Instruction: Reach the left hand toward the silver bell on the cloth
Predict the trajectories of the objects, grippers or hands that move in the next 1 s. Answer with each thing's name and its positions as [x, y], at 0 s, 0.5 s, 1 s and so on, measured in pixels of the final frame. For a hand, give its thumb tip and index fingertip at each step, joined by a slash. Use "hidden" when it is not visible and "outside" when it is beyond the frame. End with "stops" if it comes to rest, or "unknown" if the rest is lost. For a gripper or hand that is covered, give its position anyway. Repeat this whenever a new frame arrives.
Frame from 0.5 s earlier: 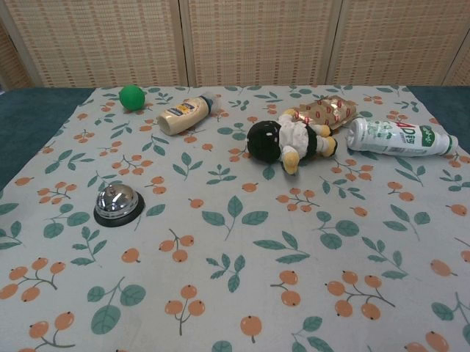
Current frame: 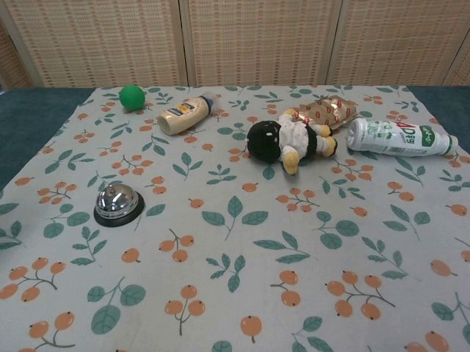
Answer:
left robot hand: outside [63, 176]/[125, 145] [94, 202]/[145, 174]

